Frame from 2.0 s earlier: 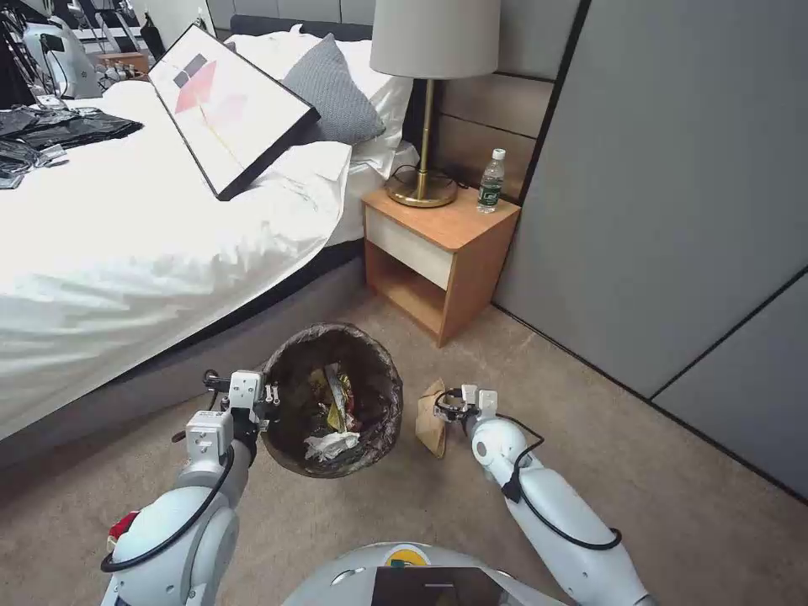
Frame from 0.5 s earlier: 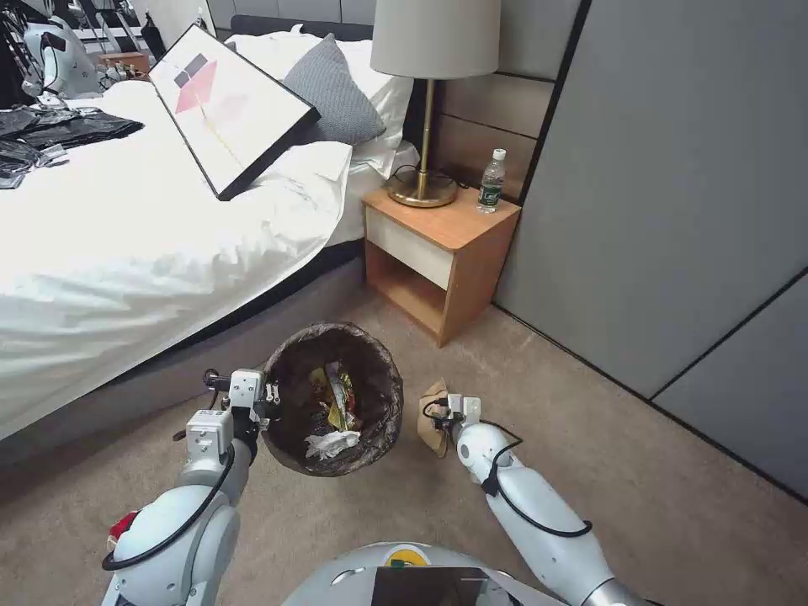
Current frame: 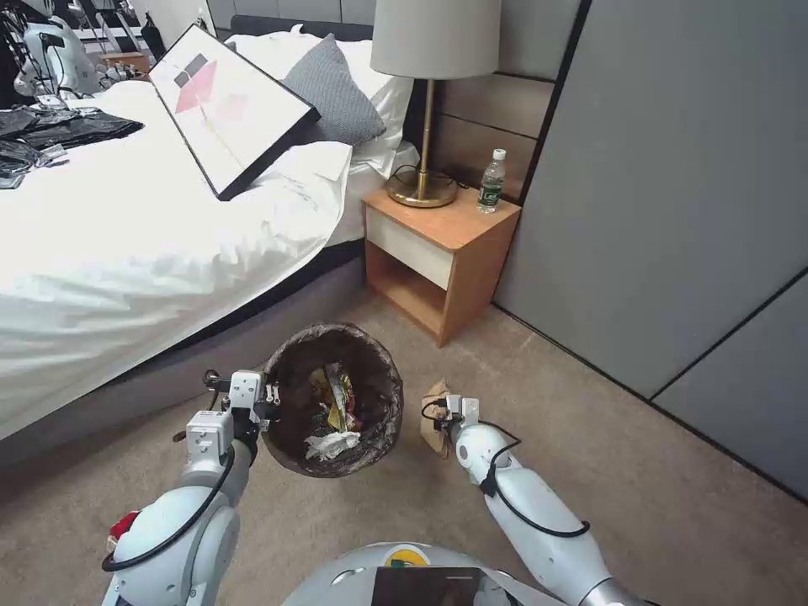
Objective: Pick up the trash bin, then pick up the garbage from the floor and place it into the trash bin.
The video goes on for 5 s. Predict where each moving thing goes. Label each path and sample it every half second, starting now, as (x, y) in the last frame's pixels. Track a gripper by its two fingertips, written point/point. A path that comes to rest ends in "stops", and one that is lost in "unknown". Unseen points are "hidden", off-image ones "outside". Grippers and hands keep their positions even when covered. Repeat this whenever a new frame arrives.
brown paper bag: (436, 417) (449, 380) (433, 325) (410, 287) (367, 322) (323, 357) (321, 384) (320, 402) stops
robot's right gripper: (439, 417)/(438, 417) (453, 377)/(453, 377) (462, 315)/(462, 315) (413, 288)/(413, 288) (356, 317)/(356, 317) (336, 363)/(336, 363) (337, 379)/(325, 393) (353, 368)/(319, 406) (389, 304)/(344, 339) (481, 278)/(431, 296) (587, 322)/(525, 325)

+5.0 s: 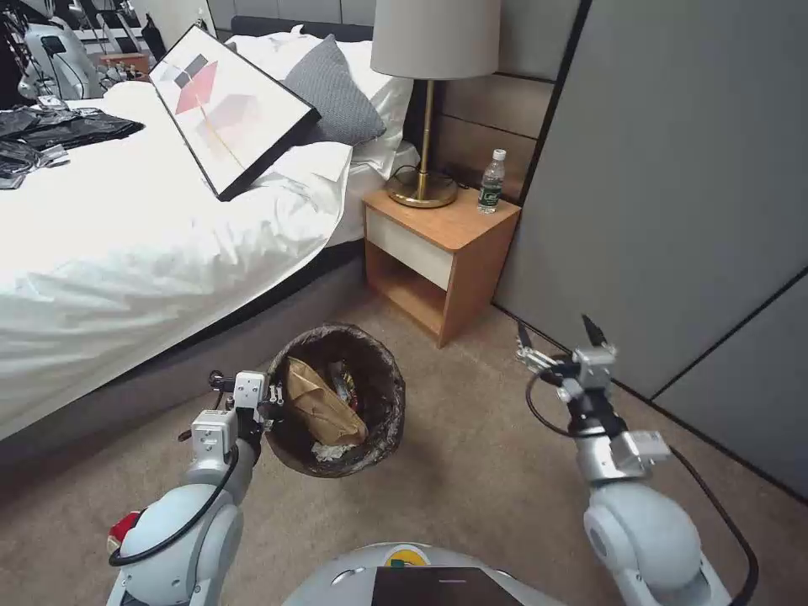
red and white paper carton: hidden hidden hidden hidden hidden hidden hidden (401, 402) (425, 403) (449, 405) (460, 408)
red and white paper carton: (134, 529) (134, 529) (147, 516) (161, 504) (181, 488) (215, 471) (250, 457) (276, 443) hidden hidden hidden
robot's right gripper: (587, 322)/(525, 325) (624, 353)/(555, 351) (624, 349)/(555, 347) (611, 348)/(544, 347) (603, 349)/(538, 347) stops

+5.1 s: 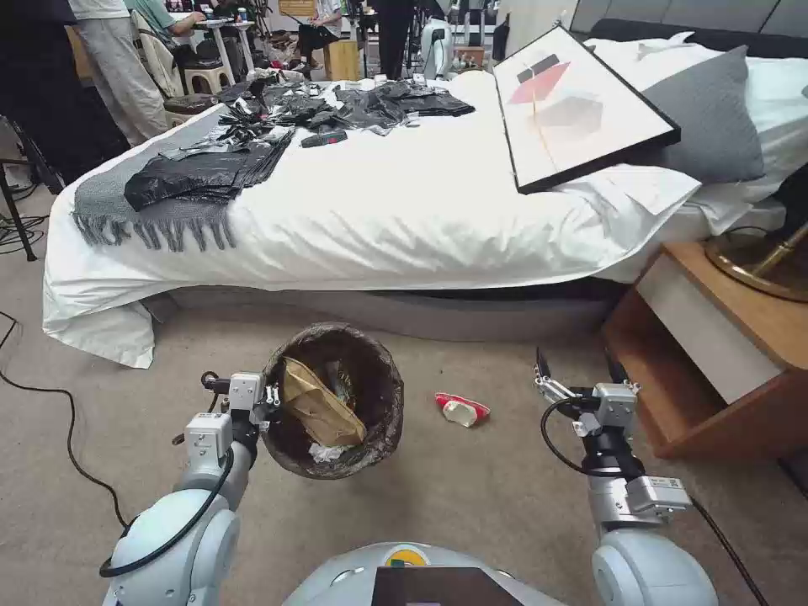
red and white paper carton: (462, 409) (462, 409) (462, 409) (462, 409) (462, 409) (461, 409) (457, 408) (455, 405) (455, 403) (456, 401) (464, 382)
robot's right gripper: (605, 353)/(541, 350) (584, 354)/(526, 355) (532, 347)/(486, 355) (496, 360)/(461, 373) (491, 385)/(460, 399) (481, 392)/(452, 406) (469, 400)/(441, 415) (471, 403)/(442, 419) (465, 407)/(445, 419) (459, 408)/(454, 411) (460, 404)/(460, 404)

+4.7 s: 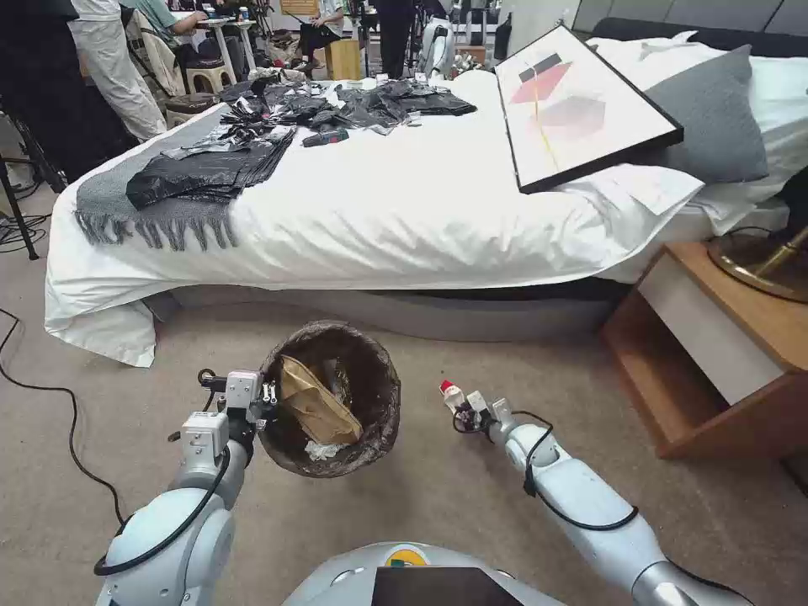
red and white paper carton: (456, 400) (469, 370) (465, 317) (418, 293) (372, 317) (351, 343) (341, 357) (357, 386) (351, 395) stops
robot's right gripper: (459, 409)/(458, 409) (469, 387)/(468, 387) (474, 320)/(474, 320) (423, 300)/(423, 300) (374, 332)/(374, 332) (358, 361)/(358, 361) (351, 363)/(343, 373) (367, 347)/(339, 382) (384, 320)/(345, 363) (468, 267)/(419, 292) (595, 322)/(533, 328)

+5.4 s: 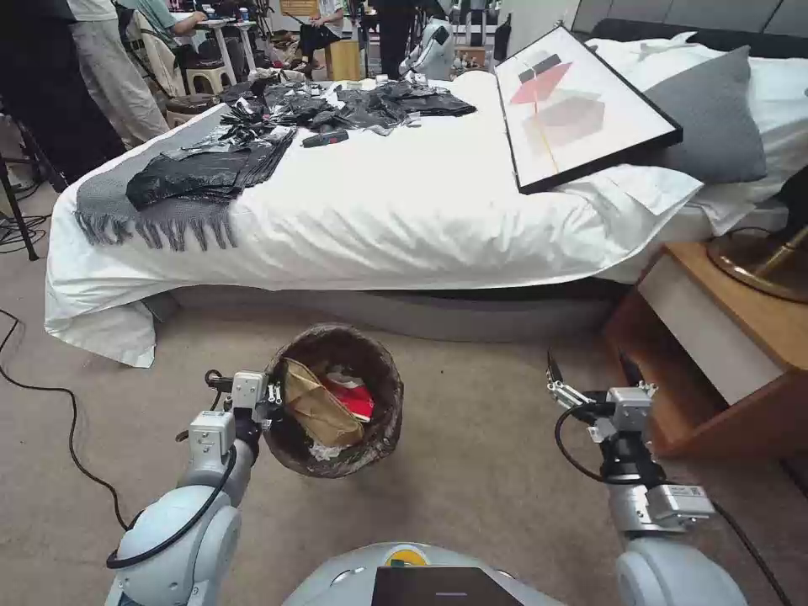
red and white paper carton: hidden hidden hidden (400, 400) (421, 401) (450, 407) (460, 409) stops
robot's right gripper: (619, 354)/(552, 353) (613, 348)/(547, 347) (611, 348)/(545, 348) (607, 350)/(542, 349) (607, 350)/(542, 350) (606, 351)/(542, 350) (600, 352)/(538, 351) (554, 343)/(503, 341) (510, 352)/(468, 351) (482, 367)/(445, 366) (475, 382)/(440, 381)

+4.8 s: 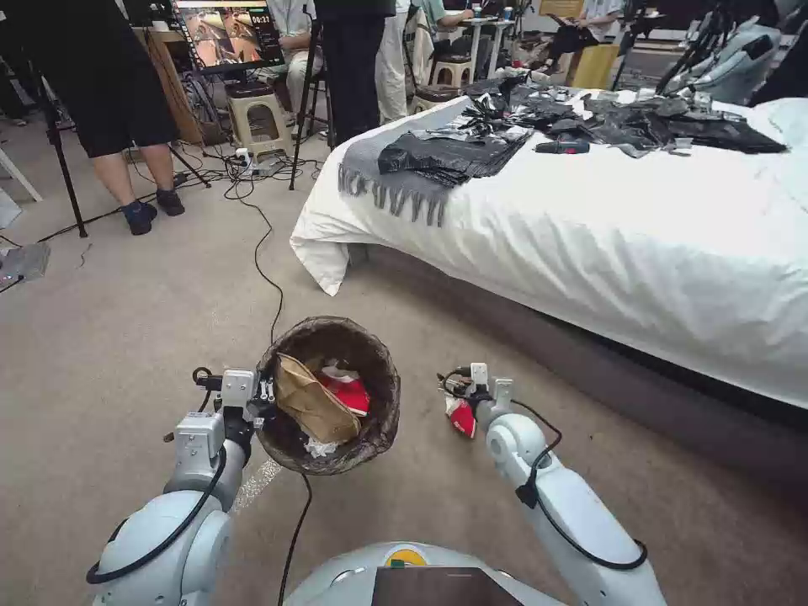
red and white paper carton: (461, 409) (461, 409) (461, 409) (460, 406) (459, 400) (459, 395) (469, 344) (440, 306) (402, 300) (367, 333) (343, 355)
robot's right gripper: (474, 376)/(438, 375) (480, 388)/(445, 387) (475, 397)/(441, 397) (475, 405)/(445, 405) (461, 400)/(451, 400) (457, 399)/(457, 399) (467, 351)/(467, 351) (451, 298)/(451, 298) (389, 312)/(389, 312) (354, 358)/(354, 359) (344, 367)/(340, 372)

